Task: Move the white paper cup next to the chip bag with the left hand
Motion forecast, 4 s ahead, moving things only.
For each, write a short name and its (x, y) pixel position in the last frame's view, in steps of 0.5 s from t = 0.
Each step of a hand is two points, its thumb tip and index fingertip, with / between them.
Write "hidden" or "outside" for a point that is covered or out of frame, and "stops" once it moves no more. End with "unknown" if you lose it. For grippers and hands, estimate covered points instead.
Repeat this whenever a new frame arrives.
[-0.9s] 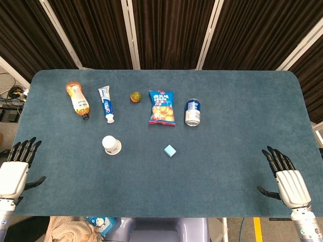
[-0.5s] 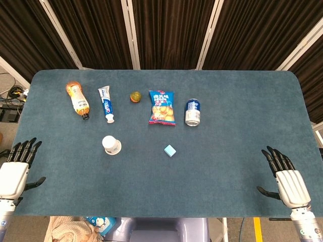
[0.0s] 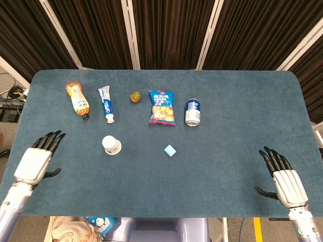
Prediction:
white paper cup: (112, 145) (112, 145) (112, 145) (117, 145) (132, 143) (158, 143) (169, 147) (171, 149) (171, 149)
left robot hand: (61, 169)/(65, 134) (92, 153)/(102, 120) (106, 155)/(115, 132) (112, 153)/(120, 133) (127, 150)/(136, 131) (153, 150)/(163, 132) (166, 153)/(176, 136) (169, 156)/(180, 137) (161, 157)/(178, 128)
right robot hand: (255, 188)/(259, 151) (258, 188)/(263, 151) (261, 188)/(268, 151) (261, 188)/(267, 150) (260, 188)/(266, 150) (261, 187)/(268, 150) (261, 187)/(270, 149) stops

